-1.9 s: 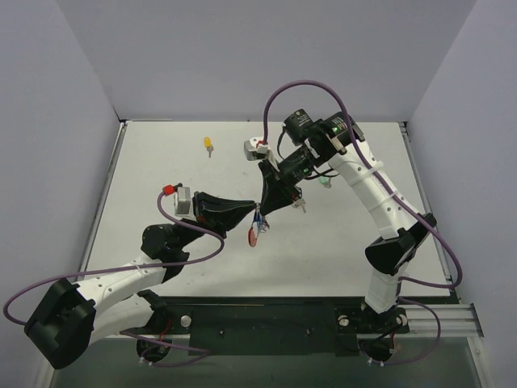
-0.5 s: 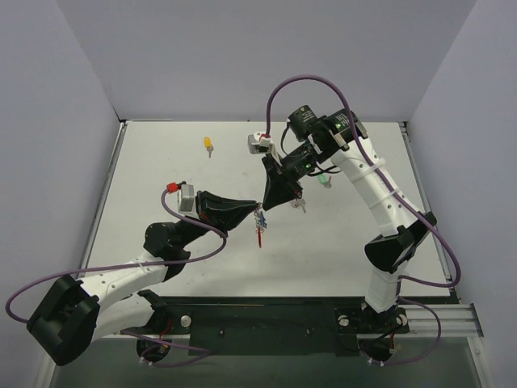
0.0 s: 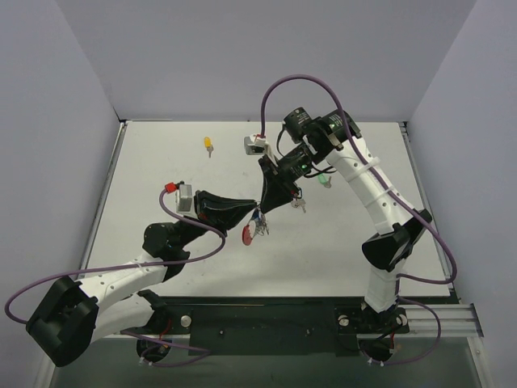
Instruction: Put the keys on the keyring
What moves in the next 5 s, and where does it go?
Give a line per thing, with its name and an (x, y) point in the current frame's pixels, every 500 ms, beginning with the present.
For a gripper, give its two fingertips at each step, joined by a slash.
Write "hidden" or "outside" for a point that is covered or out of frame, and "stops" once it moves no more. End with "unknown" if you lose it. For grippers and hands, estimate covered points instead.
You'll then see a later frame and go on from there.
metal keyring with red handle: (254, 226) (254, 230) (256, 226) (255, 226) (258, 227) (265, 224) (266, 221) (267, 221) (267, 221) (267, 222) (257, 224)
robot's left gripper: (255, 202)/(255, 202) (254, 203)/(254, 203) (255, 203)/(255, 203) (255, 203)/(255, 203) (250, 202)/(253, 210) (247, 198)/(253, 210) (260, 206)/(265, 217) (261, 197)/(265, 204) (264, 199)/(267, 204) (266, 202)/(267, 202) (256, 207)/(256, 207)
robot's right gripper: (261, 212)/(260, 209) (265, 211)/(263, 203) (262, 211)/(260, 204) (260, 210)/(259, 208) (264, 211)/(263, 209) (270, 207)/(269, 204) (271, 206)/(271, 203) (271, 205)/(271, 203) (270, 205)/(270, 203) (271, 206)/(270, 204) (271, 210)/(269, 196)

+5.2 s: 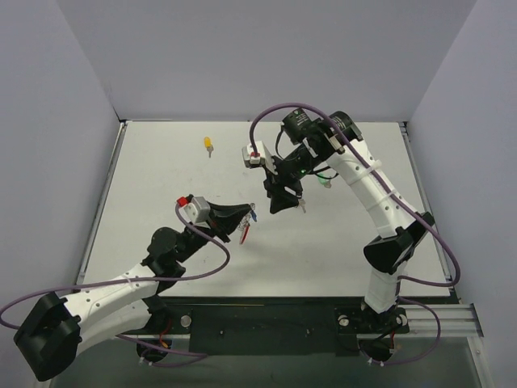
metal keyring with red handle: (246, 225) (254, 217) (261, 212) (254, 206) (244, 202) (234, 199) (239, 196) (240, 195) (238, 195) (240, 198) (245, 200)
robot's left gripper: (249, 205)/(249, 205) (246, 198)/(246, 198) (252, 195)/(252, 195) (246, 187)/(246, 187) (231, 178)/(231, 178) (227, 176)/(227, 176) stops
robot's right gripper: (271, 211)/(268, 197) (270, 207)/(267, 193) (270, 209)/(267, 196) (268, 216)/(271, 206) (251, 203)/(257, 193) (245, 198)/(252, 190) (241, 190)/(250, 183) (244, 194)/(253, 185) (246, 199)/(249, 196) (243, 201)/(247, 195) (244, 198)/(245, 196)

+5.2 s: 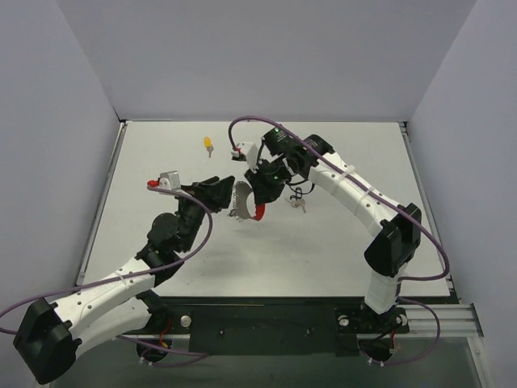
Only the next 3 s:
metal keyring with red handle: (246, 201) (362, 195) hidden (376, 193) stops
robot's left gripper: (217, 177)/(232, 176) (203, 177)/(227, 185) (199, 198)/(220, 212) (195, 196)/(218, 210) (178, 171)/(199, 169) (171, 176)/(194, 176) (171, 188)/(195, 189)
robot's right gripper: (257, 203)/(258, 201) (368, 196)/(370, 194) (400, 183)/(402, 181) (366, 188)/(374, 179) (375, 163)/(399, 165) (383, 165)/(408, 176) (394, 166)/(418, 182)

